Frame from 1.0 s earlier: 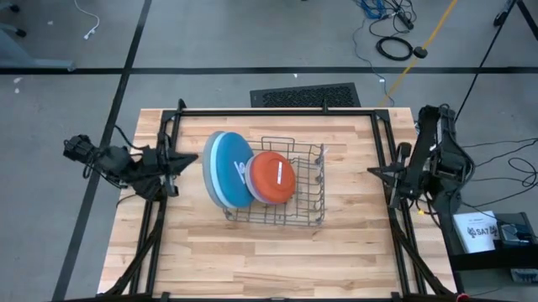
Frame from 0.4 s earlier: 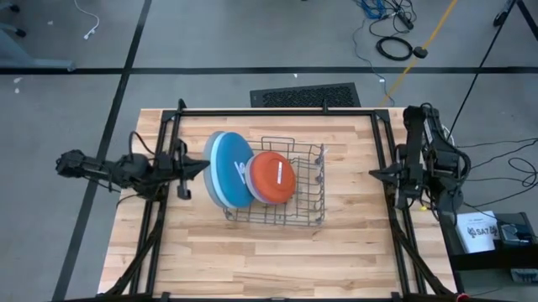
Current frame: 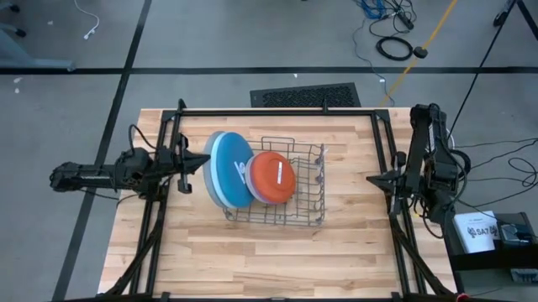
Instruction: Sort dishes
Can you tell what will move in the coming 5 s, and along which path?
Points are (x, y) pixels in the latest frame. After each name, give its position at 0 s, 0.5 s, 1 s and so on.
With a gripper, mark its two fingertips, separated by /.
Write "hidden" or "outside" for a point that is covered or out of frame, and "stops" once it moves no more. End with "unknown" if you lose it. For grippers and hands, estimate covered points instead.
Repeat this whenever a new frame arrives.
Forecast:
robot's left gripper: (211, 158)/(211, 158) (212, 156)/(212, 156) (214, 158)/(214, 158) (215, 160)/(214, 160) (208, 164)/(208, 164) (203, 167)/(203, 167) (185, 163)/(184, 163) (200, 165)/(200, 165) (207, 162)/(207, 162) (213, 165)/(213, 165) (214, 166)/(214, 166)
robot's right gripper: (367, 179)/(367, 179) (365, 185)/(365, 185) (351, 208)/(351, 208) (318, 188)/(318, 188) (336, 173)/(336, 173) (341, 176)/(341, 176) stops

